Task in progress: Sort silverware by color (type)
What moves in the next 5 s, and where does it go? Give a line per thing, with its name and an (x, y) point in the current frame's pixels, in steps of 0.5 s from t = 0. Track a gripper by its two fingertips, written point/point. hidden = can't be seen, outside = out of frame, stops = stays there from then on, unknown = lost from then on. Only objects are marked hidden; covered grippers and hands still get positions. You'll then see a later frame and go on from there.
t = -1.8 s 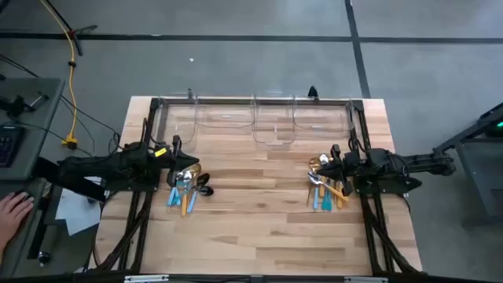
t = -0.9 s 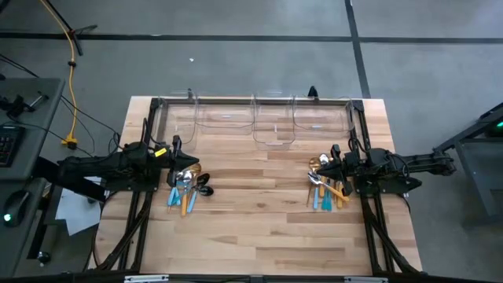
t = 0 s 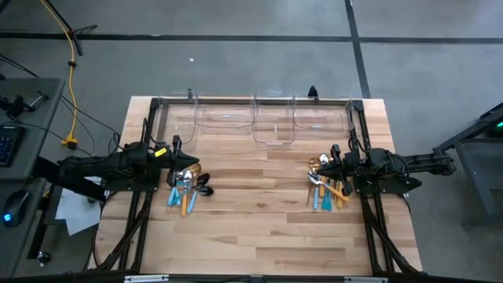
robot's right gripper: (317, 172)/(317, 172) (317, 172)/(317, 172) (317, 172)/(317, 172) (317, 172)/(317, 172) (317, 172)/(317, 172) (317, 172)/(317, 172) (317, 172)/(317, 172) (318, 170)/(318, 170) (330, 147)/(330, 147) (314, 159)/(316, 155) (328, 192)/(333, 185)

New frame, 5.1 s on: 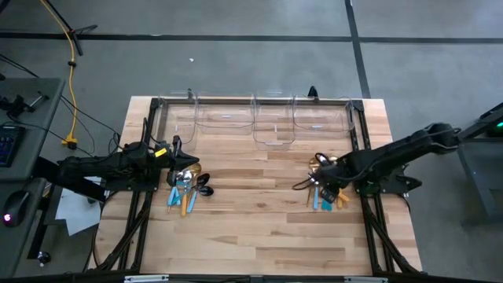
wooden-handled silver spoon: (328, 187) (328, 187) (328, 187) (328, 187) (324, 188) (318, 190) (315, 192) (312, 190) (311, 189) (311, 187) (308, 185)
light blue-handled spoon: (317, 189) (317, 189) (318, 189) (320, 189) (324, 188) (327, 186) (328, 186) hidden hidden hidden hidden
robot's right gripper: (329, 191)/(334, 184) (332, 191)/(337, 185) (332, 191)/(336, 187) (334, 190)/(334, 189) (319, 185)/(319, 184) (314, 187)/(314, 187) (313, 190)/(317, 184) (314, 192)/(319, 185) (314, 193)/(317, 186) (316, 193)/(316, 190) (317, 188)/(317, 187)

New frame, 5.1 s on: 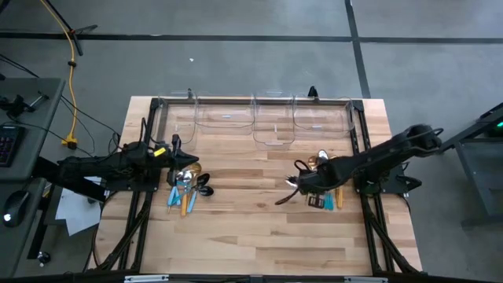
wooden-handled silver spoon: (307, 185) (285, 178) (262, 171) (240, 164) (240, 167) (240, 167) (240, 167) (239, 167) (224, 159) (209, 151) (191, 127)
robot's left gripper: (199, 159)/(199, 159) (196, 156)/(196, 156) (205, 151)/(205, 152) (229, 158)/(229, 165) (243, 165)/(242, 173) (245, 166)/(244, 174) (246, 168)/(246, 169) (245, 166)/(246, 166) (228, 155)/(228, 156) (210, 145)/(210, 146) (198, 120)/(199, 120)
robot's right gripper: (312, 186)/(312, 184) (274, 177)/(275, 176) (247, 166)/(247, 165) (242, 167)/(242, 166) (242, 171)/(242, 169) (241, 171)/(242, 170) (242, 172)/(242, 170) (242, 172)/(243, 164) (257, 166)/(259, 156) (279, 153)/(284, 144) (280, 151)/(285, 142)

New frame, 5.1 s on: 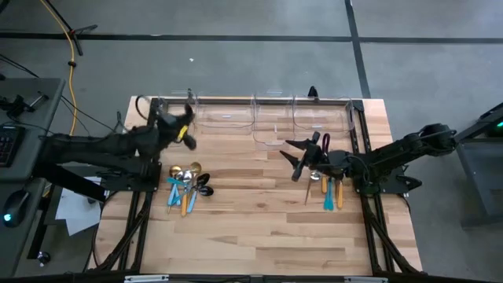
wooden-handled silver spoon: (187, 122) (177, 116) (175, 122) (180, 126) (185, 130) stops
robot's left gripper: (193, 112)/(193, 112) (177, 102)/(177, 102) (176, 115)/(177, 115) (182, 124)/(183, 124) (180, 122)/(183, 123) (184, 112)/(189, 113) (212, 112)/(214, 116) (215, 154)/(214, 161) stops
robot's right gripper: (280, 150)/(285, 141) (280, 146)/(285, 138) (281, 146)/(286, 138) (281, 147)/(286, 139) (281, 147)/(286, 139) (281, 146)/(286, 138) (281, 144)/(286, 137) (277, 155)/(280, 146) (277, 156)/(279, 147) (300, 166)/(303, 157) (329, 175)/(332, 167)

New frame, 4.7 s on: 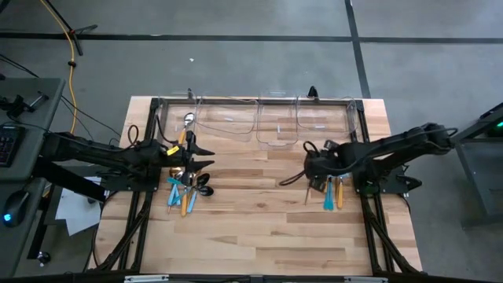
black spoon: (333, 182) (333, 182) (333, 182) (333, 182) (331, 177) (301, 171) (269, 163) (259, 158) (256, 159) (251, 162) (250, 163)
robot's left gripper: (215, 155)/(215, 161) (215, 155)/(215, 161) (215, 155)/(215, 162) (216, 155)/(215, 162) (216, 155)/(215, 162) (216, 155)/(215, 162) (215, 154)/(215, 160) (230, 155)/(230, 161) (241, 157)/(241, 164) (255, 165)/(255, 172) (256, 165)/(255, 171)
robot's right gripper: (315, 170)/(318, 162) (330, 179)/(333, 171) (328, 176)/(331, 171) (328, 178)/(331, 173) (331, 175)/(332, 174) (305, 164)/(305, 164) (265, 162)/(265, 161) (256, 155)/(256, 154) (255, 158)/(255, 157) (249, 164)/(249, 163) (249, 163)/(249, 162)

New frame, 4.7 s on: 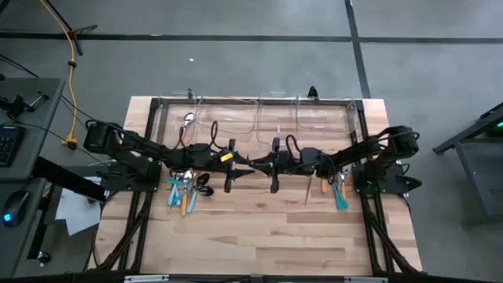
black spoon: (249, 163) (250, 163) (251, 163) (243, 154) (236, 147) (231, 141) (229, 136) (229, 135) (229, 134) (228, 133) (228, 127)
robot's left gripper: (255, 165)/(255, 171) (258, 167)/(257, 173) (258, 168)/(258, 170) (251, 159)/(251, 160) (234, 142)/(234, 144) (233, 143)/(234, 145) (232, 138)/(233, 140) (232, 137)/(232, 138) stops
robot's right gripper: (249, 164)/(249, 163) (250, 164)/(250, 163) (250, 165)/(250, 164) (257, 159)/(259, 151) (270, 154)/(273, 146) (270, 155)/(273, 148) (270, 155)/(273, 148) (271, 156)/(274, 149) (271, 154)/(275, 148) (271, 155)/(275, 148) (271, 148)/(274, 142)

